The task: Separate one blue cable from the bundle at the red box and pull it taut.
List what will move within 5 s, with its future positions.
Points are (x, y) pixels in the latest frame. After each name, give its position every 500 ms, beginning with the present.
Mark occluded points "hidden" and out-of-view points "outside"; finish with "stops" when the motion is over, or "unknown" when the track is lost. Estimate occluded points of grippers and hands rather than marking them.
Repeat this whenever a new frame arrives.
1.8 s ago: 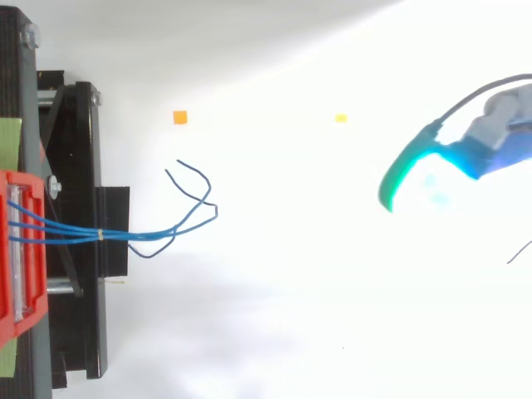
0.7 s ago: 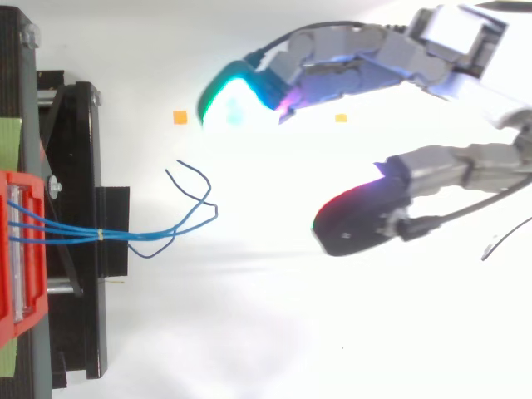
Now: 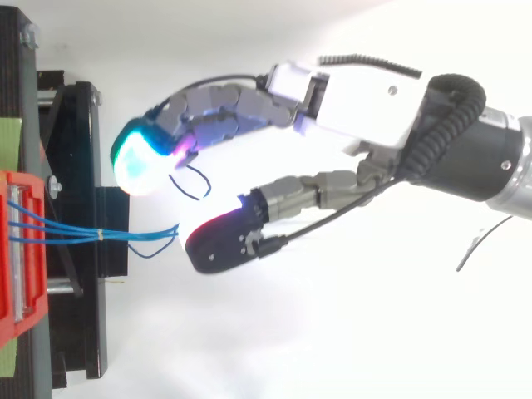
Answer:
blue cable: (126, 233) (126, 233) (126, 233) (126, 233) (127, 235) (132, 242) stops
blue cable: (121, 235) (121, 235) (121, 235) (121, 235) (121, 237) (123, 243) (125, 244) (126, 245) stops
blue cable: (133, 238) (133, 238) (133, 238) (133, 238) (134, 239) (136, 246) (138, 247) (138, 248) (139, 251) stops
robot's hand: (201, 199) (170, 246) (171, 256) (174, 247) (171, 244) (166, 253) (166, 254) (175, 255) (182, 256) stops

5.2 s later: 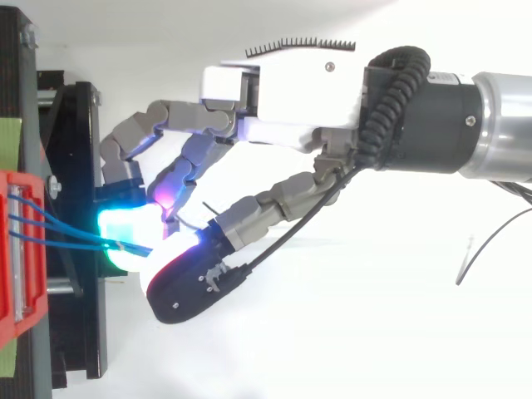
blue cable: (136, 253) (136, 257) (136, 254) (137, 250) (139, 254) (139, 258) (139, 257) (139, 254) (138, 258) (137, 263) (137, 265)
robot's hand: (181, 255) (183, 257) (184, 256) (183, 255) (186, 260) (189, 263) (197, 263) (194, 261) (190, 263) (192, 272) (193, 274)

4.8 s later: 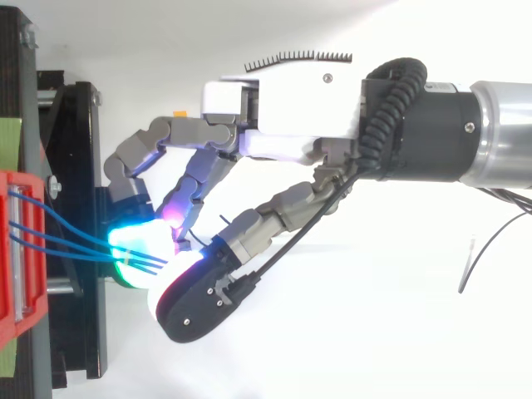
blue cable: (125, 260) (126, 255) (127, 262) (127, 266) (126, 270) (125, 272) (124, 277) (123, 284) stops
blue cable: (136, 267) (138, 263) (139, 269) (139, 274) (138, 275) (137, 275) (137, 280) (137, 289) (137, 290) (137, 291) (139, 296)

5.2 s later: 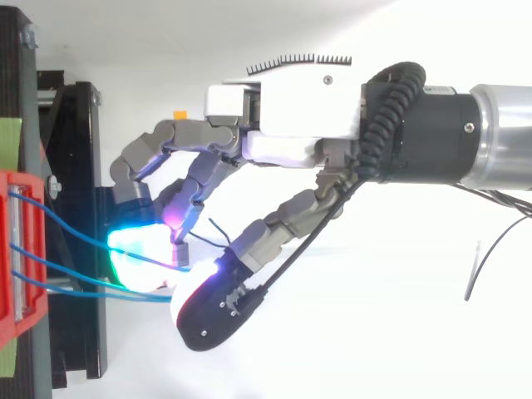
blue cable: (134, 256) (133, 255) (133, 252) (133, 253) (133, 251) (131, 246) (130, 241) (133, 233) (138, 225) (143, 216) (152, 219)
robot's hand: (193, 275) (194, 277) (194, 277) (192, 275) (191, 274) (195, 278) (204, 271) (258, 256) (291, 255) (285, 271) (303, 277)

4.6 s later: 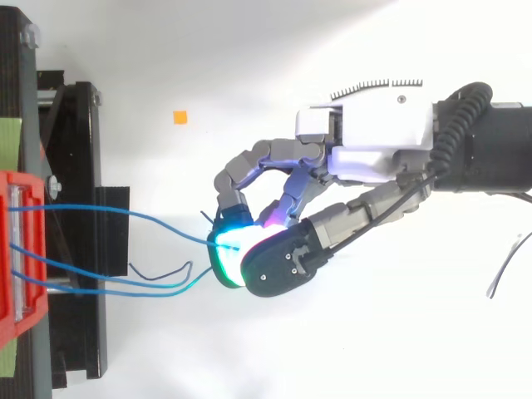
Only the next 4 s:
blue cable: (143, 216) (154, 220) (166, 224) (172, 221) (170, 205) stops
blue cable: (118, 280) (117, 293) (115, 305) (113, 315) (108, 323) stops
blue cable: (137, 294) (137, 309) (138, 323) (138, 330) stops
robot's hand: (287, 274) (303, 277) (359, 267) (366, 259) (361, 258) stops

